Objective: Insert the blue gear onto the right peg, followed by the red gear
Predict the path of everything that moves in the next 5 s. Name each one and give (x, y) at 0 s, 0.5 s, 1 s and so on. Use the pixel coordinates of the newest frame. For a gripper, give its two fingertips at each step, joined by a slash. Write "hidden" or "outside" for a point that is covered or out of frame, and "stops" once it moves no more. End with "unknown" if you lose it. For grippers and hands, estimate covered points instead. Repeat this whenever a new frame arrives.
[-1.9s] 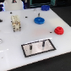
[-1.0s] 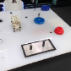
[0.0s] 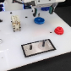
blue gear: (39, 21) (40, 20) (40, 20) (40, 20) (42, 18) (44, 18) (46, 20) (47, 25) (47, 34) (47, 40) (47, 41)
robot gripper: (35, 16)/(51, 14) (35, 18)/(50, 16) (35, 21)/(48, 19) (35, 23)/(47, 21) (37, 21)/(49, 19) (38, 21)/(51, 19) (39, 24)/(54, 21) (40, 29)/(56, 26) (40, 39)/(57, 35) (40, 45)/(57, 41) (39, 45)/(56, 42)

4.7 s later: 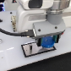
blue gear: (47, 42) (47, 41) (46, 39) (46, 39) (46, 38) (45, 38) (45, 39) (45, 39) (45, 39) (46, 39) (45, 41)
robot gripper: (39, 46)/(56, 43) (39, 45)/(56, 41) (38, 44)/(55, 40) (38, 43)/(54, 40) (38, 42)/(54, 39) (37, 42)/(54, 39) (37, 43)/(54, 40) (37, 43)/(54, 40) (37, 43)/(54, 40) (37, 44)/(54, 41) (37, 45)/(54, 42)

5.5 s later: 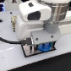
robot gripper: (36, 50)/(53, 47) (35, 49)/(54, 45) (33, 40)/(55, 36) (31, 31)/(51, 27) (29, 23)/(47, 20) (29, 22)/(47, 19) (32, 21)/(50, 18) (33, 20)/(50, 17) (35, 20)/(52, 17) (40, 21)/(57, 18) (46, 24)/(63, 21)

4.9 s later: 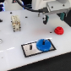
red gear: (59, 31) (59, 31) (59, 31) (59, 31) (59, 31) (59, 31) (59, 31) (61, 30) (63, 27) (61, 26) (56, 29)
robot gripper: (45, 24)/(62, 20) (48, 25)/(64, 21) (50, 25)/(66, 22) (52, 28)/(69, 25) (52, 32)/(68, 29) (51, 34)/(67, 31) (53, 33)/(65, 31) (55, 32)/(65, 30) (57, 29)/(68, 27) (54, 29)/(66, 26) (49, 32)/(61, 30)

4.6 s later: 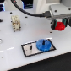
red gear: (60, 26) (54, 30) (49, 34) (45, 40) (46, 41) (47, 39) (46, 40) (45, 40) (45, 39) (45, 39) (44, 42)
robot gripper: (54, 29)/(65, 27) (48, 33)/(60, 31) (42, 37)/(55, 34) (39, 43)/(52, 41) (39, 44)/(52, 41) (40, 42)/(53, 40) (39, 43)/(52, 41) (39, 43)/(52, 40) (39, 42)/(52, 40) (39, 42)/(52, 39) (38, 45)/(51, 43)

